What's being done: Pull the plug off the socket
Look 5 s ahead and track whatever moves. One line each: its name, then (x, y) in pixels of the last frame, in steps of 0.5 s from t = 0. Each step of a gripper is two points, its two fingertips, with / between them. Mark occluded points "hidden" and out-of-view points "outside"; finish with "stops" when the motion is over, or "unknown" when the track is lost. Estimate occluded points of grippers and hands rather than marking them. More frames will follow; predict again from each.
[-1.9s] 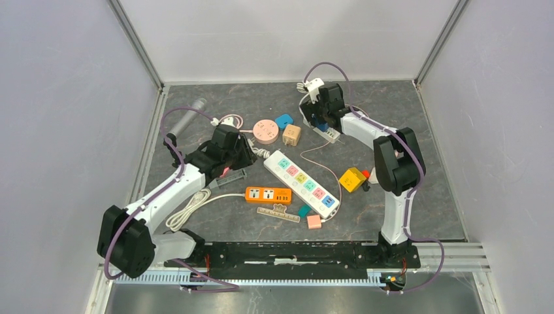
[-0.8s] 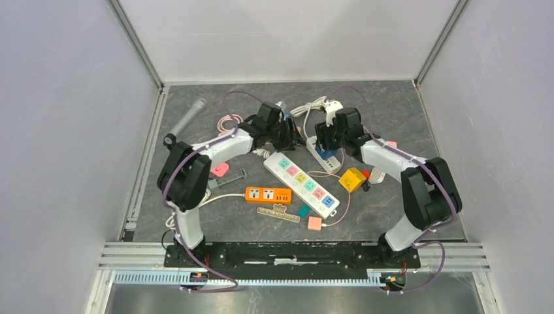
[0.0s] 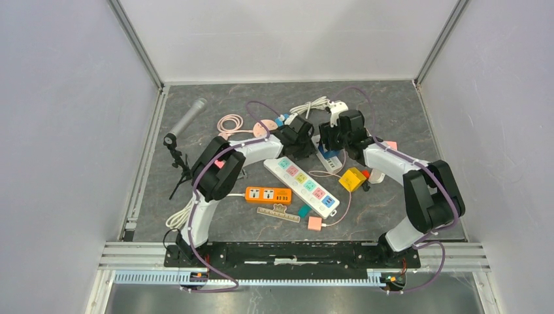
robot's right gripper: (320, 143)/(334, 138) (319, 146)/(333, 141) (318, 147)/(332, 141) (319, 149)/(332, 144) (318, 150)/(331, 143) (319, 159)/(332, 152) (320, 158)/(333, 153) stops

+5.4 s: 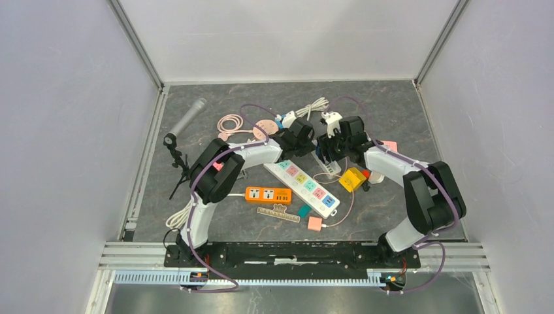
blue cube plug: (325, 151) (327, 153) (330, 150) (331, 148) (332, 147) (333, 146) (335, 142) (342, 140) (348, 137) (347, 134) (343, 130)
robot's left gripper: (312, 149)/(315, 147) (313, 149)/(316, 148) (314, 148)/(317, 147) (317, 147)/(319, 146) (312, 145)/(315, 144) (318, 148)/(321, 147) (316, 148)/(319, 146) (315, 150)/(321, 147) (312, 153)/(330, 149) (300, 133)/(323, 133) (282, 136)/(306, 138)
robot's right gripper: (319, 157)/(331, 150) (321, 158)/(333, 150) (322, 153)/(335, 148) (326, 151)/(339, 146) (321, 149)/(333, 143) (327, 151)/(340, 146) (320, 137)/(333, 133) (341, 123)/(357, 121) (345, 135)/(360, 135) (342, 136)/(356, 137) (341, 137)/(362, 137)

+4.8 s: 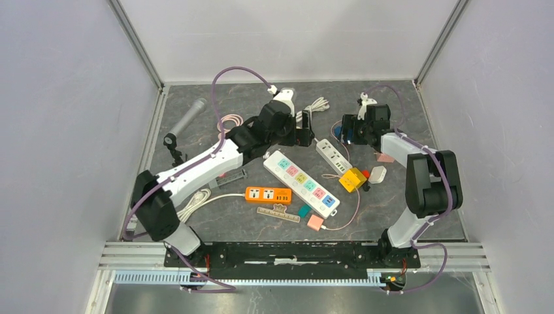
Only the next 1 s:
robot's left gripper: (289, 133)/(313, 135) (256, 140)/(281, 141) (182, 146)/(211, 145)
robot's right gripper: (340, 137)/(359, 138) (350, 131)/(373, 132) (395, 131)/(426, 137)

